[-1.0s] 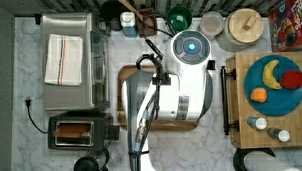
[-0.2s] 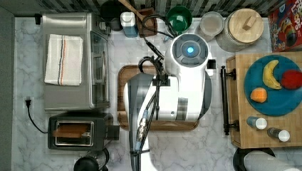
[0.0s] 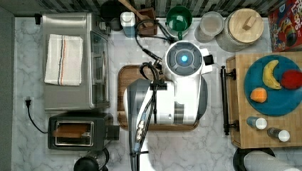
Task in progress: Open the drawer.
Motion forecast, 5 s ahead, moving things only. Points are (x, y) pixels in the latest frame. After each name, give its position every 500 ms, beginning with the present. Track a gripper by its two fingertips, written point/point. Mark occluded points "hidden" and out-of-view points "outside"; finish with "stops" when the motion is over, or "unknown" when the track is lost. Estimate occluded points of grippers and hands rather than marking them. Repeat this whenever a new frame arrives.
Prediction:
gripper: (186, 79)/(165, 67) (189, 92)/(167, 90) (198, 101)/(176, 101) (226, 99)/(204, 98) (237, 100)/(214, 99) (236, 94)/(214, 94) (234, 96)/(213, 95) (233, 99)/(212, 98) (230, 101)/(210, 100) (230, 99)/(210, 96) (227, 97)/(209, 90)

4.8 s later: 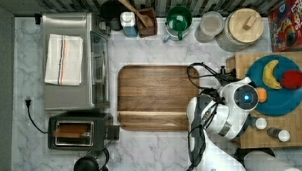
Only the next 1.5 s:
wooden drawer with black handle: (263, 101) (249, 101) (235, 102) (221, 102)
gripper: (229, 97)/(210, 92) (217, 94)/(199, 87) (184, 92)/(166, 88) (179, 95)/(160, 91)

